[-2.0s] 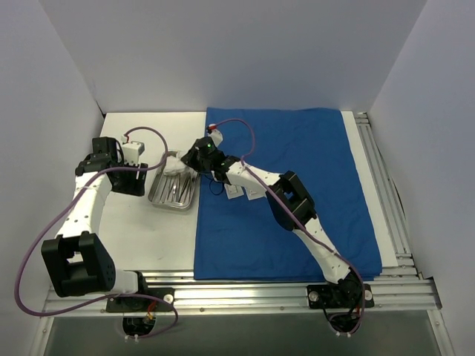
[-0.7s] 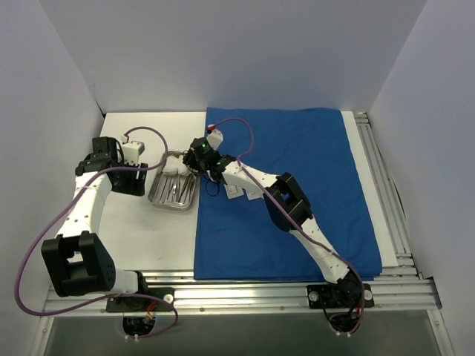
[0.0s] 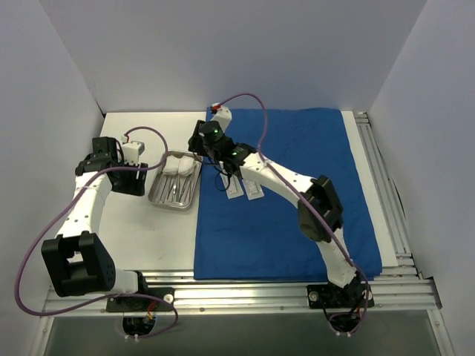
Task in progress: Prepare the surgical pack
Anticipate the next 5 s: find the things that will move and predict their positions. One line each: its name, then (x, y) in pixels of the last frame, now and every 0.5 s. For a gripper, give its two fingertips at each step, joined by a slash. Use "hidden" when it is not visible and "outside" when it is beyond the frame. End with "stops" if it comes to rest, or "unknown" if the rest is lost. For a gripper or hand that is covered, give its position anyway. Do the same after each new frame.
white suture packet: (252, 185) (252, 185) (252, 185) (250, 185) (248, 186) (230, 183) (183, 175) (165, 180) (164, 182) (164, 186) (165, 186)
robot's right gripper: (191, 141)/(198, 142) (249, 167)/(258, 169) (254, 179)/(262, 180) (249, 178)/(254, 179) (251, 181)/(251, 181) (251, 170)/(251, 170) (197, 157)/(197, 157) (173, 171)/(173, 171) (168, 180)/(168, 180) (164, 176)/(171, 178) (206, 149)/(216, 151)

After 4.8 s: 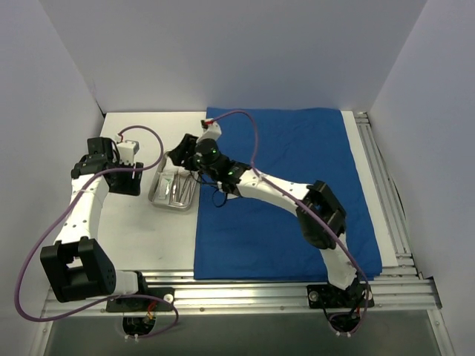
white suture packet: (230, 183) (230, 183) (230, 184) (227, 186) (213, 187) (184, 181) (177, 183) (178, 190) stops
robot's left gripper: (120, 190)/(139, 192) (121, 190)/(140, 193) (121, 190)/(140, 193) (121, 190)/(140, 193) (121, 191)/(140, 193) (121, 191)/(140, 193) (121, 191)/(140, 193) (128, 188)/(146, 192) (144, 192)/(154, 196) (152, 192)/(154, 192) (151, 192)/(151, 192)
robot's right gripper: (171, 153)/(180, 155) (228, 173)/(238, 174) (232, 176)/(241, 177) (225, 178)/(230, 179) (225, 186)/(225, 186) (192, 172)/(192, 172) (181, 176)/(181, 176) (179, 174)/(185, 178) (204, 153)/(211, 156) (222, 158)/(230, 161) (232, 161)/(239, 164)

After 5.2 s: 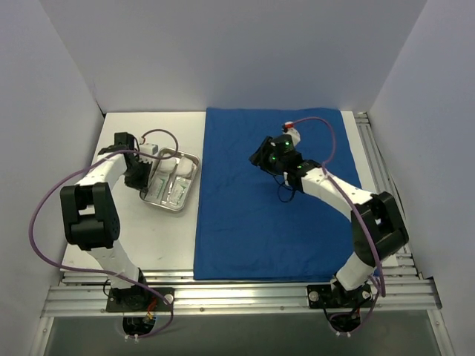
steel instrument tray: (170, 179) (170, 177) (173, 177) (209, 177) (234, 181) (237, 182) (237, 182) (237, 180) (240, 175) (244, 172) (245, 177)
blue surgical drape: (283, 197) (283, 197) (283, 197) (283, 197) (283, 197) (283, 197) (283, 197) (283, 197) (282, 197) (271, 197) (233, 199)
white gauze pad: (185, 167) (186, 163) (189, 161) (228, 168) (253, 176) (255, 178) (255, 178) (255, 176) (258, 174) (264, 174) (265, 179)
white gauze pad: (168, 163) (169, 161) (172, 160) (212, 161) (239, 167) (242, 168) (242, 168) (242, 166) (247, 163) (255, 161) (257, 166)
white suture packet: (158, 186) (159, 185) (162, 184) (197, 182) (220, 185) (222, 186) (222, 186) (222, 184) (224, 177) (230, 172) (232, 177)
white suture packet: (178, 192) (180, 190) (182, 188) (212, 192) (234, 196) (236, 197) (236, 197) (236, 195) (235, 190) (238, 186) (239, 192)
robot's left gripper: (146, 191)/(147, 191) (146, 191)/(146, 192) (151, 190)/(152, 190) (180, 183)/(181, 183) (210, 182)/(211, 183) (203, 173)/(213, 182) (185, 200)/(200, 209) (193, 206)/(200, 210) (201, 210)/(201, 210) (189, 200)/(189, 200) (155, 174)/(155, 174)
robot's right gripper: (251, 159)/(259, 163) (294, 169)/(302, 174) (304, 182)/(312, 187) (331, 184)/(338, 191) (312, 180)/(319, 184) (274, 162)/(280, 163) (263, 169)/(268, 169) (266, 170)/(269, 170) (270, 168)/(271, 168) (280, 171)/(280, 171) (279, 177)/(279, 177)

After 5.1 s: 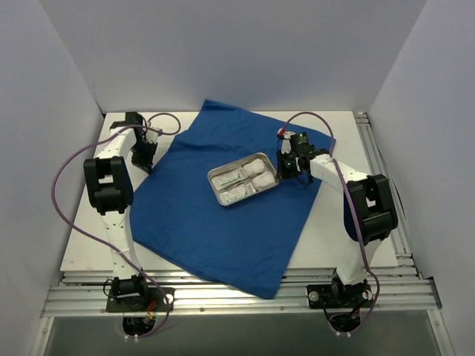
steel instrument tray: (243, 179) (230, 184) (222, 190) (226, 194) stops
blue surgical drape: (226, 199) (223, 199) (220, 199) (220, 199) (220, 199) (220, 199) (220, 198) (220, 194) (219, 183) (220, 177) (220, 175)
white gauze pad: (263, 180) (250, 186) (242, 193) (246, 199) (246, 199) (246, 199) (246, 199) (246, 199) hidden hidden hidden
white gauze pad: (255, 167) (241, 172) (234, 178) (239, 183) (239, 183) (239, 183) (239, 183) (239, 183) hidden hidden hidden
white suture packet: (229, 179) (215, 184) (207, 190) (211, 192) (211, 192) (211, 192) (211, 192) (211, 192) (211, 192) hidden hidden
white suture packet: (237, 194) (223, 199) (215, 205) (217, 208) (217, 208) (217, 208) (217, 208) (217, 208) hidden hidden hidden
robot's left gripper: (150, 173)/(150, 173) (144, 170)/(144, 170) (145, 171)/(145, 171) (142, 169)/(149, 170) (132, 173)/(146, 177) (130, 202)/(148, 208) (131, 201)/(148, 207) (136, 200)/(153, 206) (155, 191)/(170, 199) (160, 172)/(175, 180) (163, 168)/(179, 178)
robot's right gripper: (277, 177)/(277, 177) (260, 181)/(261, 181) (256, 192)/(256, 192) (259, 198)/(259, 198) (261, 200)/(277, 202) (266, 260)/(283, 264) (251, 270)/(266, 274) (238, 251)/(239, 251) (231, 205)/(231, 205) (229, 178)/(229, 178) (229, 166)/(233, 170)

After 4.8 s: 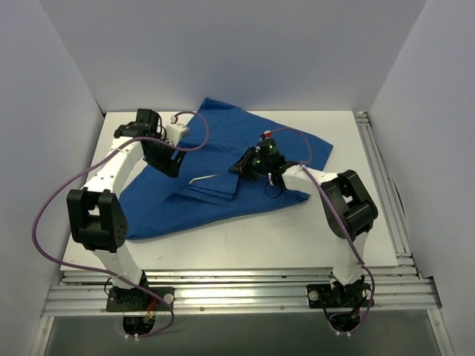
robot's left gripper: (162, 167)/(177, 177) (168, 177)/(182, 188) (167, 182)/(177, 195) (167, 194)/(177, 206) (179, 190)/(181, 192) (182, 187)/(182, 187) (183, 177)/(183, 177) (182, 177)/(182, 177) (182, 176)/(182, 176) (181, 172)/(181, 172) (179, 171)/(180, 171)
robot's right gripper: (230, 170)/(231, 171) (229, 154)/(236, 160) (239, 152)/(247, 157) (252, 166)/(263, 167) (246, 180)/(251, 180) (241, 179)/(247, 180) (243, 176)/(250, 178) (260, 169)/(261, 169) (247, 181)/(247, 181) (245, 182)/(245, 182) (258, 166)/(264, 166)

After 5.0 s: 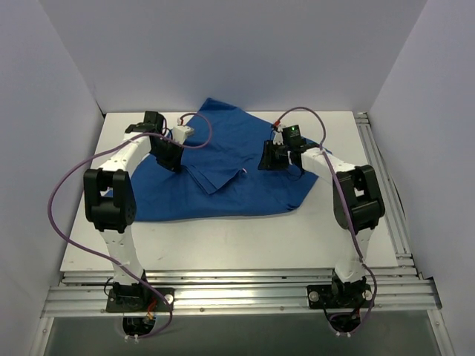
robot's left gripper: (179, 171)/(180, 171) (175, 169)/(183, 173) (175, 161)/(187, 167) (185, 167)/(188, 168) (186, 166)/(187, 167) (177, 169)/(184, 172) (177, 174)/(183, 177) (173, 170)/(181, 175) (173, 170)/(182, 174) (181, 164)/(191, 170) (198, 150)/(204, 154)
robot's right gripper: (258, 168)/(264, 168) (230, 178)/(239, 173) (238, 186)/(248, 175) (231, 168)/(242, 156) (223, 159)/(231, 157) (222, 166)/(228, 167) (220, 165)/(220, 165) (219, 153)/(219, 153) (220, 143)/(220, 143) (225, 158)/(225, 158) (228, 150)/(234, 150)

